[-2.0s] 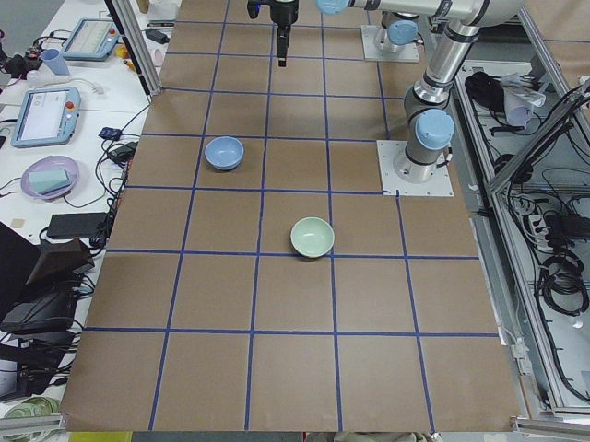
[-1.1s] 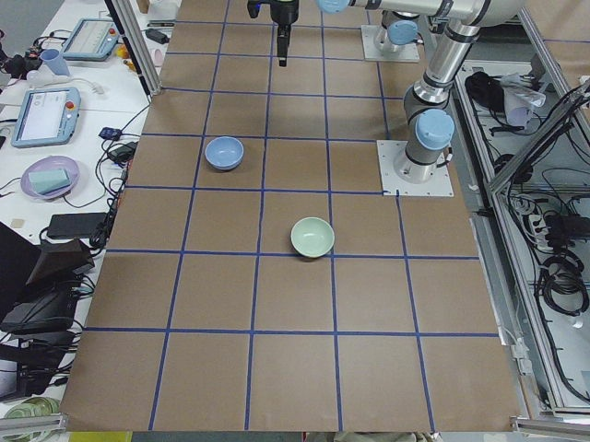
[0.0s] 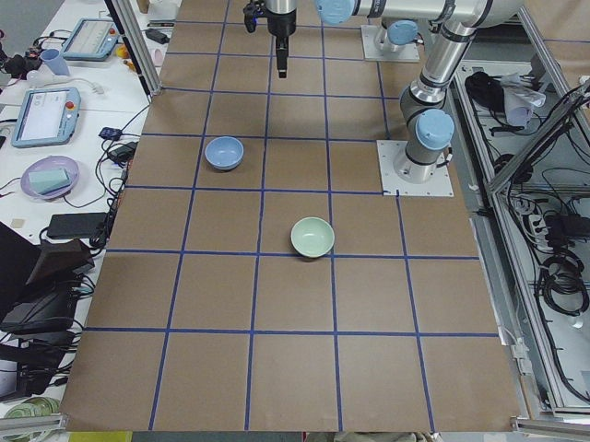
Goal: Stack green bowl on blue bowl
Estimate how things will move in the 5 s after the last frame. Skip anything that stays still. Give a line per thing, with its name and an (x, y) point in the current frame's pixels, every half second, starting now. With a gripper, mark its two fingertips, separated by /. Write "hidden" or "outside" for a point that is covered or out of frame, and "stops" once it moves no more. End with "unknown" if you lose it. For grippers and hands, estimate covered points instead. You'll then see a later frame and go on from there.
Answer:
robot's left gripper: (282, 80)/(283, 61) (284, 114)/(282, 93) (296, 159)/(294, 134) (301, 204)/(299, 178) (306, 242)/(304, 215) (308, 261)/(308, 234) (308, 265)/(311, 238) (310, 268)/(312, 241) (311, 269)/(313, 242) (312, 267)/(314, 245) (313, 258)/(313, 253)

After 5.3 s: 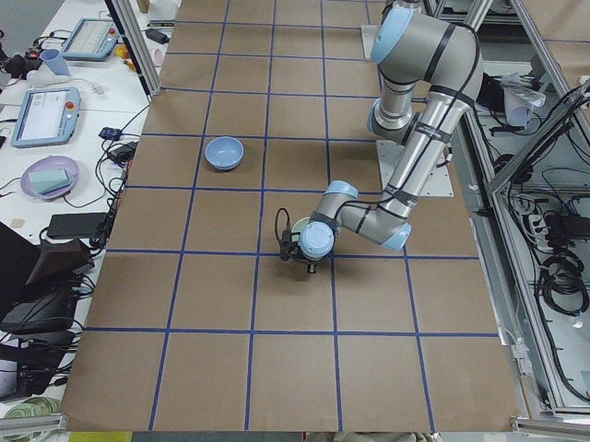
green bowl: (313, 238) (313, 238) (312, 236) (309, 231) (298, 218) (278, 193) (258, 166) (240, 144) (234, 143) (228, 143) (223, 143)
robot's left gripper: (313, 258)/(313, 253) (313, 258)/(313, 252) (313, 258)/(313, 253) (311, 253)/(311, 250) (300, 241)/(300, 238) (276, 204)/(276, 200) (258, 171)/(258, 168) (240, 159)/(240, 156) (230, 152)/(230, 148) (225, 151)/(224, 148) (225, 152)/(225, 149)

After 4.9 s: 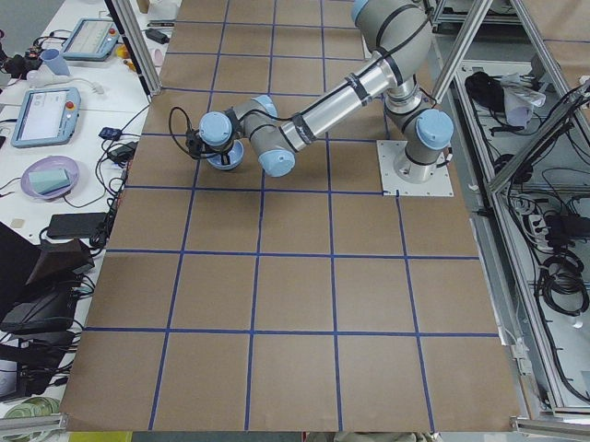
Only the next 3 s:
robot's left gripper: (225, 152)/(225, 149) (226, 153)/(225, 150) (226, 159)/(223, 144) (225, 154)/(221, 135) (232, 129)/(229, 106) (253, 90)/(251, 70) (271, 66)/(270, 48)

